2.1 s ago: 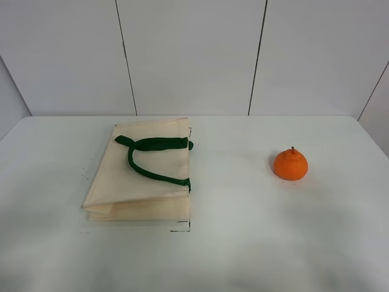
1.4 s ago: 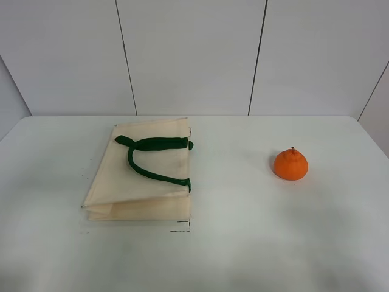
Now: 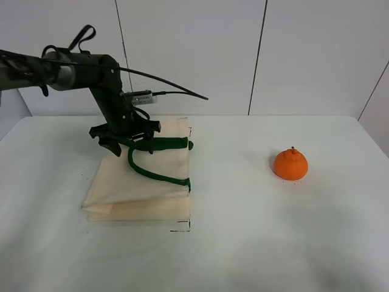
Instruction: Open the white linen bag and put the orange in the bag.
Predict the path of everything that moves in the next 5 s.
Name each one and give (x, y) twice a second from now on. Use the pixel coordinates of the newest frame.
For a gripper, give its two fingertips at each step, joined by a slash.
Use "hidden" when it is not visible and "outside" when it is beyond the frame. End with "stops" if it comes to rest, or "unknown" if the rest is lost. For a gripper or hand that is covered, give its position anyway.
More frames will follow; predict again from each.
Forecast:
linen bag with green handles: (143, 172) (143, 172) (143, 172) (143, 172) (142, 171) (141, 162) (145, 151) (151, 145) stops
orange: (291, 164) (291, 164) (291, 164) (291, 164) (291, 164) (291, 164) (291, 164) (291, 164) (290, 165) (279, 142) (253, 88)
left gripper: (119, 156)/(151, 153) (118, 163)/(150, 161) (118, 160)/(149, 156) (119, 167)/(148, 164) (125, 142)/(136, 140) (122, 89)/(126, 89) (116, 45)/(121, 45) (114, 38)/(119, 38) stops
right gripper: outside outside outside outside outside outside outside (296, 148)/(339, 146) (278, 163)/(307, 160) (273, 147)/(291, 142) (250, 93)/(266, 86)

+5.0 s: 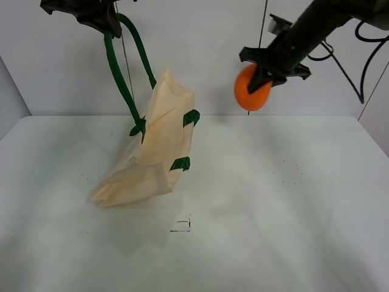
orange: (253, 88) (187, 104) (164, 137) (156, 150) (148, 156) stops
left gripper: (115, 37)/(120, 37) (115, 37)/(120, 37) (115, 37)/(120, 37) (115, 37)/(120, 37) (115, 38)/(120, 38) (115, 38)/(120, 38) (115, 38)/(120, 38) (115, 38)/(120, 38) (116, 38)/(120, 38) (116, 47)/(121, 47) (117, 55)/(122, 55)
right gripper: (250, 93)/(266, 86) (184, 109)/(201, 103) (159, 137)/(181, 134) (175, 140)/(208, 136) (232, 135)/(267, 127) (274, 131)/(311, 128) (293, 138)/(334, 136) (339, 192)/(362, 191) (385, 250)/(388, 250) outside outside

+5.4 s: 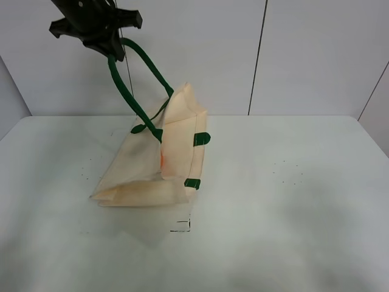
linen bag with green handles: (156, 152) (158, 160) stops
left gripper: (117, 61)/(122, 61) (141, 117)/(146, 116) (125, 133)/(151, 131) (84, 134)/(119, 132) (68, 140)/(105, 137) (52, 153)/(93, 151) (11, 226)/(46, 223) outside outside outside outside

